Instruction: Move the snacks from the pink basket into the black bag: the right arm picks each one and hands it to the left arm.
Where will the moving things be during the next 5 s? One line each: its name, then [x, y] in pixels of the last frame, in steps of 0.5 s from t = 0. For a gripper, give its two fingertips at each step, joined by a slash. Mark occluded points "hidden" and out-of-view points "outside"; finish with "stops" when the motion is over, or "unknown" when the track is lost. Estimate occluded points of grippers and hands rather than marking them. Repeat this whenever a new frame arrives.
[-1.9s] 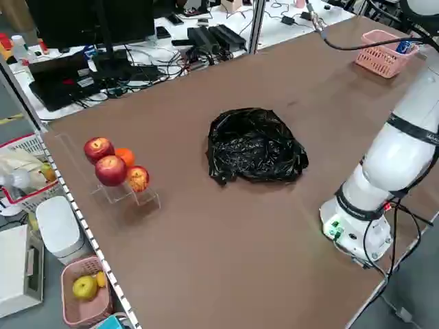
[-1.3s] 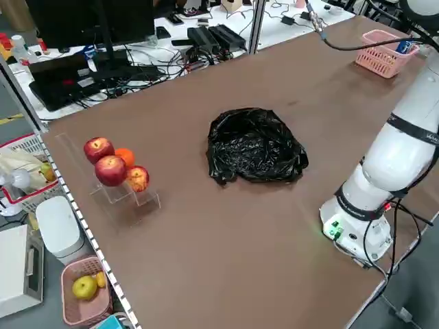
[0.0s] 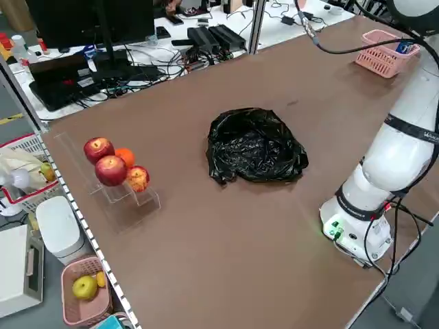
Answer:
right gripper: [406, 33]/[420, 38] [404, 36]/[418, 41] [403, 38]/[416, 43] [401, 40]/[415, 45] [400, 42]/[414, 47] stops

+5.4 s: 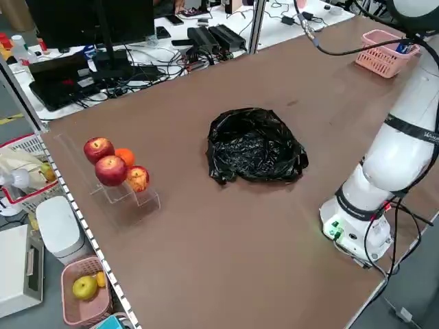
blue cookie box: [405, 48] [405, 48] [405, 48] [405, 48] [405, 48] [405, 47] [406, 43] [407, 39] [404, 35] [399, 31] [389, 28]
left gripper: [204, 10]/[228, 14] [204, 10]/[228, 14] [204, 10]/[228, 14] [204, 10]/[228, 14] [205, 10]/[229, 14] [205, 10]/[229, 14] [207, 10]/[231, 14] [208, 10]/[232, 15] [220, 13]/[239, 19] [238, 18]/[249, 26] [255, 21]/[261, 30]
right gripper: [400, 43]/[413, 49] [400, 43]/[412, 49] [401, 44]/[412, 49] [401, 44]/[411, 49] [401, 44]/[411, 49] [402, 43]/[411, 48] [403, 39]/[412, 44] [404, 35]/[413, 39] [401, 30]/[411, 35] [397, 26]/[406, 32] [388, 23]/[397, 29]

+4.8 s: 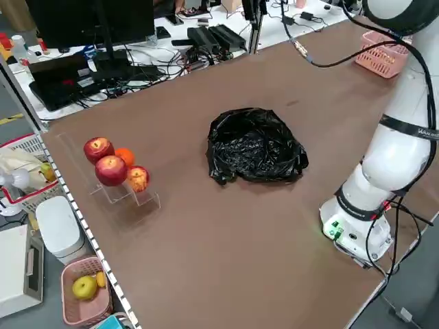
blue cookie box: [396, 29] [378, 28] [361, 29] [351, 31] [344, 34] [340, 35] [338, 37] [339, 38] [339, 39] [336, 38] [319, 52]
left gripper: [250, 21]/[256, 29] [262, 22]/[269, 32] [276, 15]/[288, 26] [294, 15]/[304, 26] [309, 20]/[319, 30] [317, 28]/[333, 38] [324, 33]/[341, 43] [326, 33]/[342, 44] [329, 33]/[342, 46] [328, 32]/[340, 45] [311, 46]/[324, 59]
right gripper: [394, 24]/[403, 29] [380, 21]/[388, 28] [366, 20]/[373, 28] [358, 20]/[365, 29] [354, 21]/[361, 31] [352, 22]/[359, 32] [351, 23]/[359, 33] [352, 23]/[360, 33] [352, 24]/[361, 34] [355, 21]/[366, 34] [359, 17]/[371, 31]

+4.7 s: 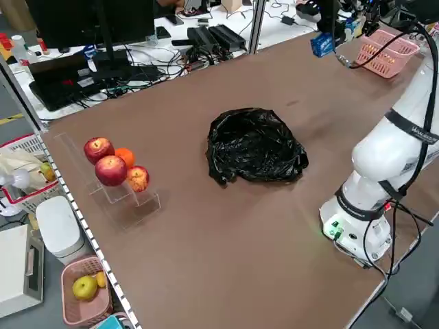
blue cookie box: [335, 38] [308, 61] [282, 85] [256, 108] [252, 120] [249, 133] [247, 140] stops
left gripper: [327, 32]/[340, 45] [301, 56]/[313, 68] [275, 79]/[286, 92] [250, 103]/[260, 116] [247, 107]/[258, 119] [244, 110]/[256, 122] [239, 101]/[251, 112] [230, 71]/[242, 83] [224, 45]/[240, 54] [218, 19]/[239, 26] [215, 4]/[239, 9]
right gripper: [357, 19]/[368, 34] [360, 16]/[372, 29] [364, 13]/[376, 24] [368, 10]/[380, 19] [368, 10]/[381, 19] [369, 10]/[381, 19] [371, 11]/[383, 20] [377, 15]/[389, 25] [381, 24]/[392, 31] [385, 34]/[396, 38] [386, 41]/[397, 44]

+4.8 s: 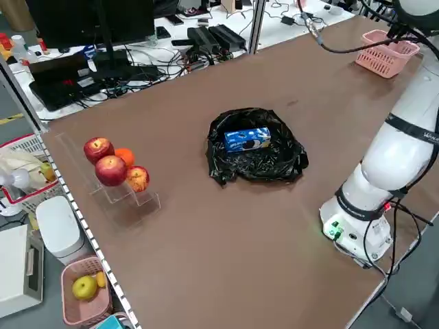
left gripper: [215, 4]/[239, 9] outside outside outside outside outside [206, 3]/[230, 6] [207, 7]/[231, 9] [214, 15]/[238, 10] [217, 16]/[241, 9] [217, 13]/[240, 6]
right gripper: [387, 40]/[398, 43] [385, 42]/[396, 45] [384, 44]/[394, 47] [383, 45]/[394, 48] [383, 45]/[394, 49] [383, 45]/[394, 49] [383, 45]/[394, 49] [383, 45]/[394, 50] stops

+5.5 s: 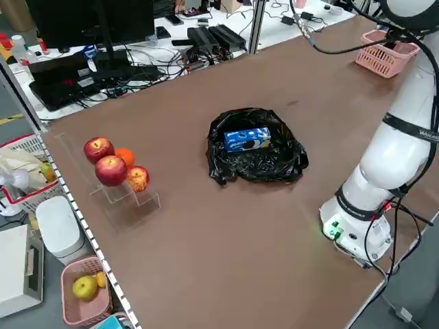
yellow chip bag: hidden hidden hidden [387, 51] [387, 44] [386, 36] [380, 25] [375, 14] [360, 12] [347, 12] [336, 14]
left gripper: [217, 10]/[240, 3] [217, 11]/[240, 4] [216, 11]/[240, 4] [216, 12]/[240, 5] [217, 12]/[240, 5] [219, 12]/[241, 5] [223, 15]/[243, 5] [228, 17]/[246, 5] [245, 13]/[255, 14] [264, 10]/[271, 18] [284, 10]/[292, 19]
right gripper: [385, 49]/[390, 51] [385, 48]/[389, 50] [384, 46]/[388, 48] [384, 43]/[388, 45] [384, 37]/[388, 39] [384, 30]/[387, 32] [380, 20]/[384, 22] [377, 10]/[381, 12] [364, 9]/[367, 11] [351, 10]/[354, 13] [339, 13]/[342, 16]

